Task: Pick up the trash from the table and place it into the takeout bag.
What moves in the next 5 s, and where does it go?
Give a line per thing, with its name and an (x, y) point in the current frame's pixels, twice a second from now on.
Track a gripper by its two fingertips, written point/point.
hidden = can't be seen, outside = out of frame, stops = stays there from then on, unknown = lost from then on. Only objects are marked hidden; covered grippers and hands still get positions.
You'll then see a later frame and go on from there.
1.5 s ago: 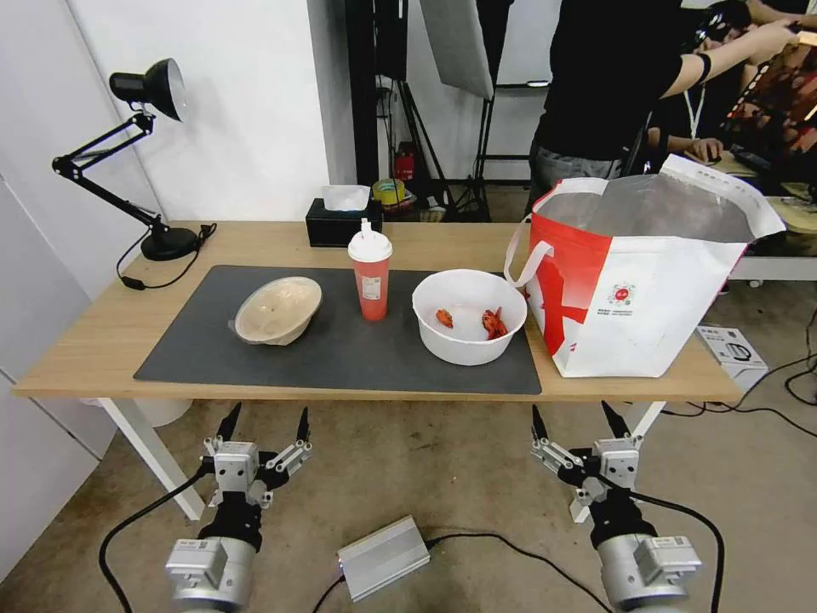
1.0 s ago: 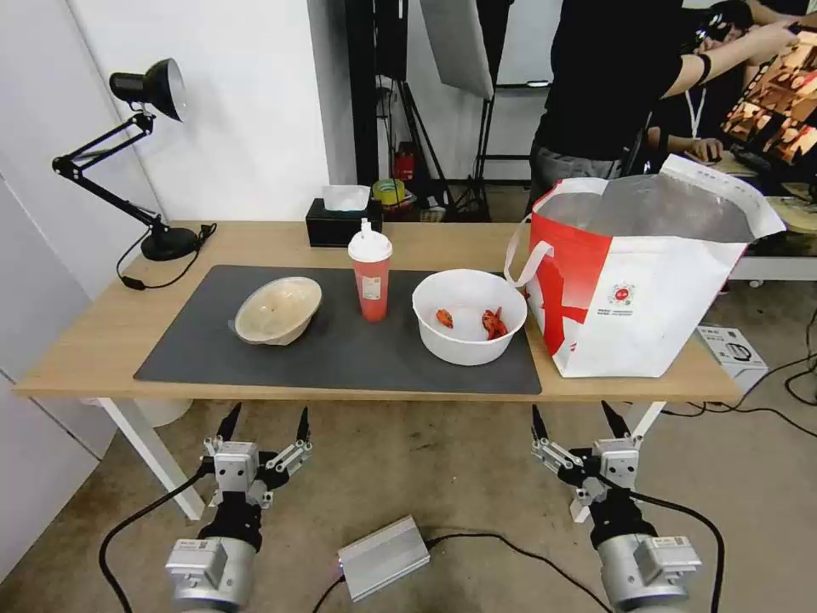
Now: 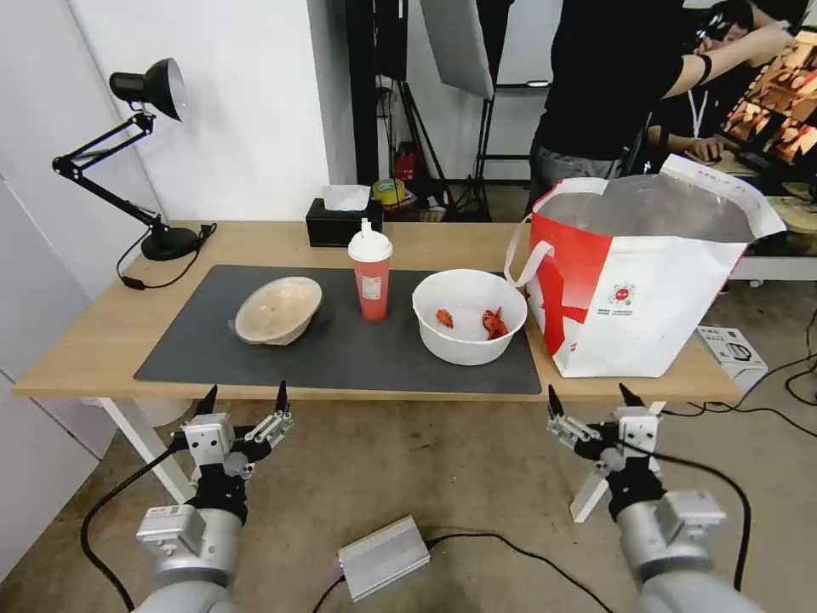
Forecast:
robot's left gripper: (214, 391)/(285, 385) (222, 400)/(293, 399) (224, 409)/(295, 410) (220, 410)/(291, 410) (218, 410)/(290, 409) (215, 411)/(287, 409) (213, 411)/(285, 408) (212, 411)/(283, 408) (209, 411)/(281, 408) stops
robot's right gripper: (625, 386)/(554, 386) (633, 375)/(559, 375) (629, 369)/(555, 369) (585, 338)/(518, 346) (553, 299)/(491, 319) (509, 276)/(458, 308) (487, 272)/(445, 309) (483, 278)/(445, 314) (474, 280)/(438, 314) (457, 274)/(421, 307) (447, 293)/(411, 325)

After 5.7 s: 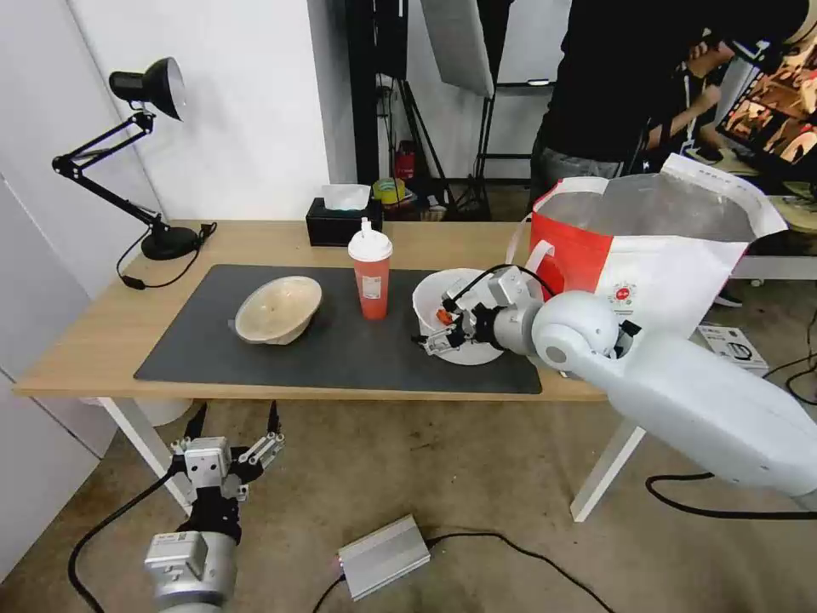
robot's right gripper: (450, 310)/(414, 339) (455, 316)/(421, 344) (459, 318)/(424, 345) (460, 317)/(427, 343) (457, 320)/(424, 345) (447, 327)/(425, 344) (436, 334)/(434, 335) (434, 336)/(434, 336) (433, 336)/(432, 336) (420, 339)/(420, 339) (405, 343)/(405, 343)

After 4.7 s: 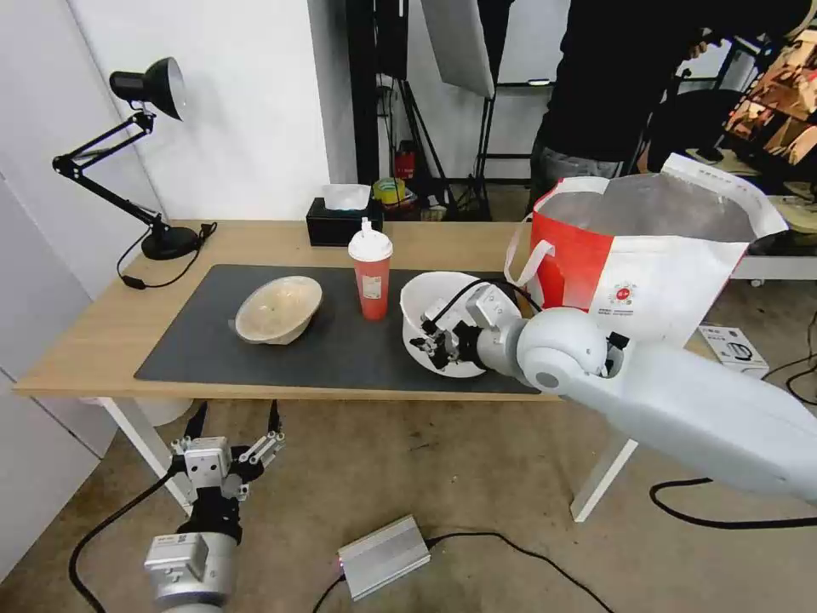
white plastic bowl with food scraps: (461, 323) (450, 312) (445, 284) (444, 222) (483, 140) (545, 120) (586, 148) (617, 172) (634, 188) (642, 196) (650, 196)
robot's right gripper: (413, 342)/(412, 342) (399, 341)/(399, 341) (397, 313)/(397, 313) (397, 258)/(397, 258) (431, 166)/(431, 166) (496, 143)/(496, 143) (535, 162)/(535, 163) (572, 195)/(572, 195) (590, 215)/(590, 215) (599, 223)/(599, 223) (601, 218)/(601, 218)

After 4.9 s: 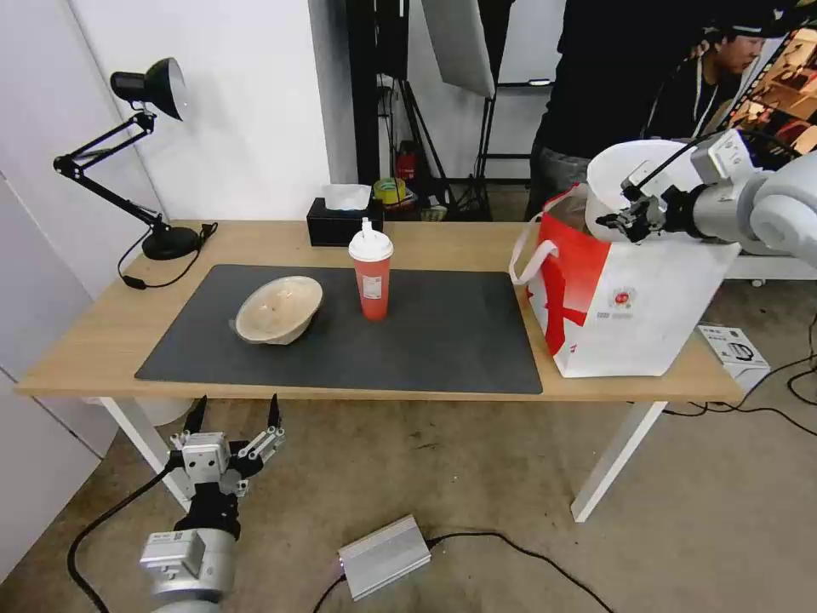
white plastic bowl with food scraps: (647, 197) (659, 192) (668, 190) (668, 189) (660, 190) (652, 193) (653, 201) (657, 212) hidden hidden hidden
robot's right gripper: (600, 220)/(600, 220) (609, 211)/(609, 211) (616, 209)/(616, 209) (616, 205)/(616, 205) (605, 211)/(604, 211) (595, 216)/(595, 216) (594, 225)/(594, 225) (601, 235)/(601, 235) (614, 218)/(592, 240) (632, 183)/(584, 226) (647, 72)/(578, 118)

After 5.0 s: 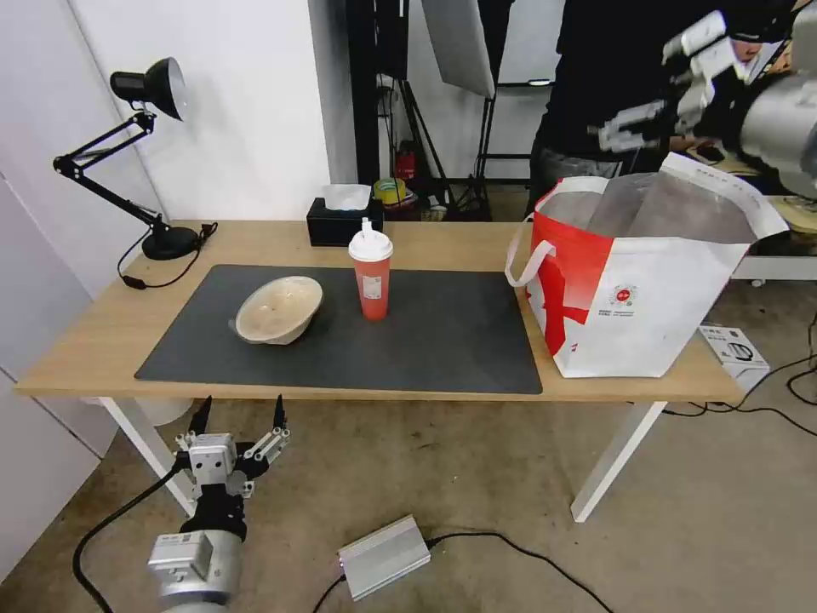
robot's right gripper: (647, 72)/(578, 118) (568, 22)/(494, 55) (504, 149)/(438, 177) (580, 222)/(510, 253) (649, 282)/(568, 299) (663, 351)/(583, 351) (634, 390)/(561, 387) (612, 410)/(543, 410) (612, 413)/(544, 413) (593, 378)/(526, 383) (539, 316)/(479, 331)

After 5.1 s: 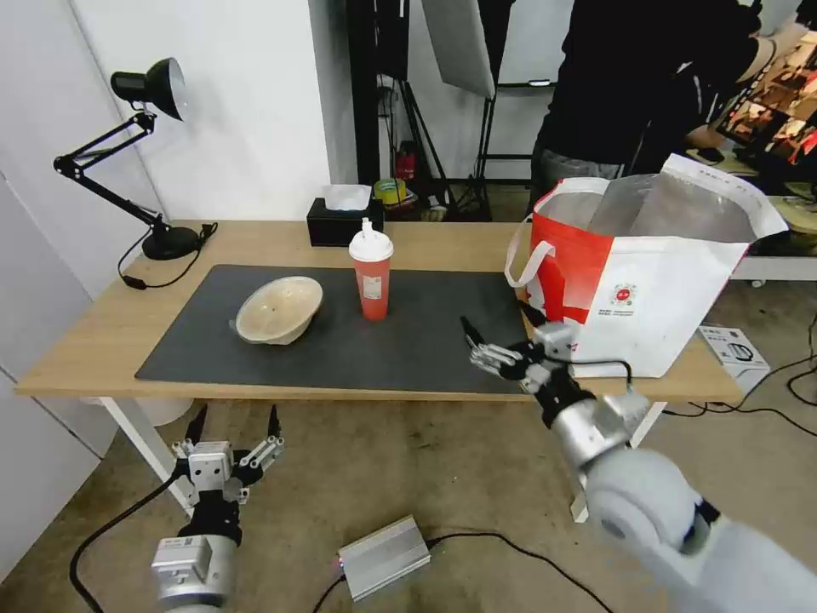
robot's left gripper: (203, 411)/(276, 408) (197, 413)/(270, 409) (191, 412)/(264, 408) (189, 412)/(262, 408) (183, 412)/(257, 407) (176, 412)/(252, 406) (174, 413)/(249, 406) stops
robot's right gripper: (523, 305)/(466, 321) (466, 295)/(416, 314) (431, 275)/(384, 294) (411, 283)/(365, 301) (407, 287)/(362, 303) (412, 281)/(367, 292) (413, 281)/(369, 290) (405, 282)/(362, 292) (403, 282)/(360, 293) (399, 282)/(356, 292) (396, 281)/(354, 292)

